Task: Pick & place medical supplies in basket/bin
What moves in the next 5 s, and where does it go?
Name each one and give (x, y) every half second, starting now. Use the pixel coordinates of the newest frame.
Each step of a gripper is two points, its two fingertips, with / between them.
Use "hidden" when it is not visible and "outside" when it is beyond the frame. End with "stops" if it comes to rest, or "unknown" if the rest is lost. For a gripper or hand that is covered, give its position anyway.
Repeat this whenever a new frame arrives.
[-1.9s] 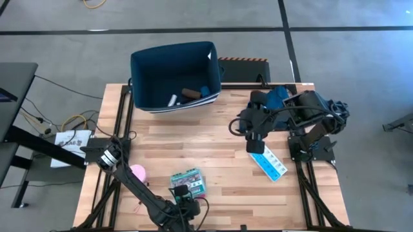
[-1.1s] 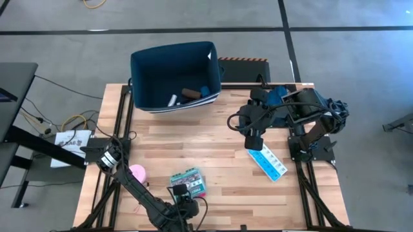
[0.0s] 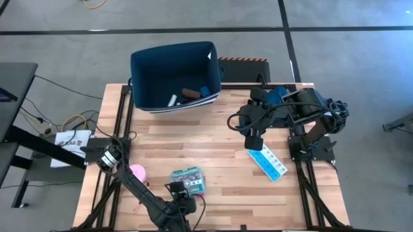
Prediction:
clear plastic case with teal and red latches: (188, 181) (192, 177) (194, 160) (185, 121) (168, 68) (176, 68) (190, 82) (194, 85) stops
robot's left gripper: (189, 198)/(190, 201) (192, 192)/(192, 195) (197, 183)/(197, 183) (194, 122)/(194, 122) (178, 74)/(178, 74) (199, 78)/(199, 78) (195, 80)/(198, 83) (196, 77)/(199, 82) (192, 79)/(195, 85) (188, 88)/(191, 94) (185, 104)/(187, 112)
robot's right gripper: (235, 127)/(237, 114) (235, 128)/(236, 116) (235, 131)/(236, 119) (234, 131)/(237, 119) (234, 130)/(237, 119) (235, 135)/(237, 123) (234, 131)/(236, 120) (229, 132)/(232, 120) (230, 135)/(233, 124) (238, 156)/(240, 144) (264, 161)/(268, 151)

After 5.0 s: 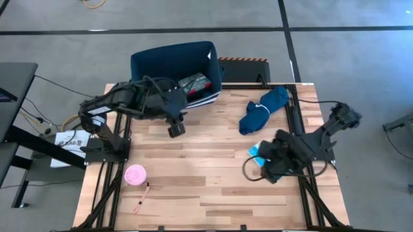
blue and white pill organizer box: (267, 161) (267, 161) (260, 161) (254, 161) (248, 162) (248, 165) (247, 166) (245, 166) (243, 164) stops
robot's left gripper: (185, 104)/(187, 112) (189, 125)/(192, 132) (214, 162)/(214, 169) (222, 166)/(221, 174) (224, 169)/(224, 176) (240, 175)/(239, 182) (243, 169)/(243, 169) (234, 164)/(234, 164) (232, 164)/(232, 164) stops
robot's right gripper: (264, 161)/(268, 151) (272, 162)/(277, 155) (268, 163)/(275, 158) (259, 165)/(265, 160) (236, 161)/(241, 155) (249, 155)/(255, 148) (257, 154)/(263, 147) (257, 156)/(263, 149) (255, 156)/(261, 149) (254, 163)/(260, 156) (252, 166)/(258, 159)

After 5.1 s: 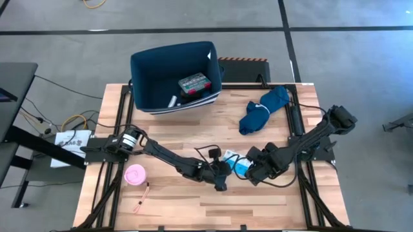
blue and white pill organizer box: (239, 165) (237, 162) (235, 160) (237, 160) (237, 160) (229, 154) (220, 147) (215, 143) (214, 144) (213, 147) (214, 149)
robot's left gripper: (230, 166)/(230, 166) (230, 165)/(230, 165) (227, 166)/(227, 166) (235, 179)/(235, 179) (229, 175)/(229, 175) (227, 174)/(227, 174) (215, 164)/(215, 164) (224, 161)/(224, 161) (207, 160)/(207, 160) (200, 152)/(200, 152) (203, 147)/(203, 147)
robot's right gripper: (252, 166)/(257, 159) (251, 167)/(256, 160) (249, 172)/(255, 165) (251, 175)/(256, 168) (255, 187)/(260, 180) (241, 174)/(245, 166) (231, 173)/(234, 165) (231, 137)/(236, 129) (222, 132)/(227, 126) (219, 142)/(223, 137) (217, 164)/(221, 158)

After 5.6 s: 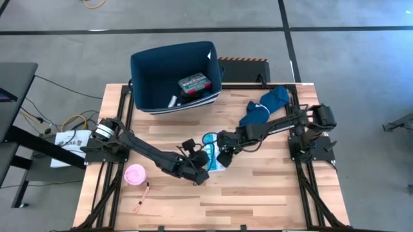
blue and white pill organizer box: (214, 152) (214, 152) (214, 152) (213, 152) (211, 151) (210, 151) (210, 151) (209, 151) (209, 153) (204, 153) (203, 153)
robot's left gripper: (208, 153)/(208, 153) (210, 149)/(210, 149) (216, 158)/(216, 158) (209, 156)/(209, 156) (204, 155)/(204, 155) (202, 156)/(202, 156) stops
robot's right gripper: (221, 158)/(226, 151) (239, 134)/(245, 129) (236, 147)/(240, 143) (226, 154)/(230, 150) (215, 154)/(220, 150) (215, 154)/(220, 151) (213, 153)/(218, 150) (212, 155)/(217, 153) (212, 154)/(217, 152) (202, 157)/(206, 155) (202, 162)/(206, 160)

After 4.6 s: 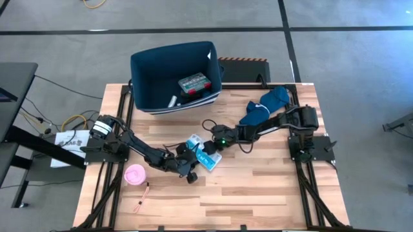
blue and white pill organizer box: (203, 153) (203, 153) (203, 148) (200, 116) (197, 85) (189, 73) (179, 76) (171, 91) (168, 100) stops
robot's left gripper: (201, 158)/(201, 158) (199, 154)/(199, 154) (200, 157)/(200, 157) (193, 172)/(193, 172) (166, 138)/(166, 138) (166, 130)/(166, 130) (166, 131)/(166, 131) (167, 131)/(167, 131) (168, 143)/(168, 143) (175, 168)/(175, 168) (168, 178)/(168, 178)
robot's right gripper: (202, 159)/(207, 156) (201, 167)/(204, 165) (202, 169)/(204, 167) (200, 171)/(201, 169) (192, 127)/(192, 125) (185, 82)/(189, 80) (177, 92)/(181, 90) (175, 96)/(180, 94) (175, 84)/(178, 83) (188, 95)/(187, 87) (196, 115)/(196, 105)

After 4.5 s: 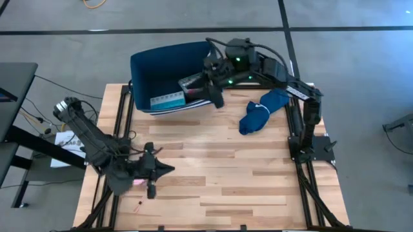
robot's left gripper: (175, 168)/(175, 168) (168, 178)/(168, 178) (179, 188)/(179, 188) (170, 200)/(174, 205) (149, 208)/(155, 212) (139, 202)/(144, 205) (136, 201)/(141, 204) (141, 204)/(143, 206) (161, 205)/(161, 205) (179, 194)/(179, 194) (191, 159)/(191, 159)
robot's right gripper: (188, 95)/(187, 87) (196, 115)/(196, 105) (197, 125)/(195, 114) (199, 127)/(195, 115) (199, 127)/(195, 115) (199, 128)/(195, 116) (199, 128)/(195, 116) (199, 127)/(195, 116) (199, 127)/(195, 116) (201, 129)/(197, 117) (218, 115)/(214, 102)

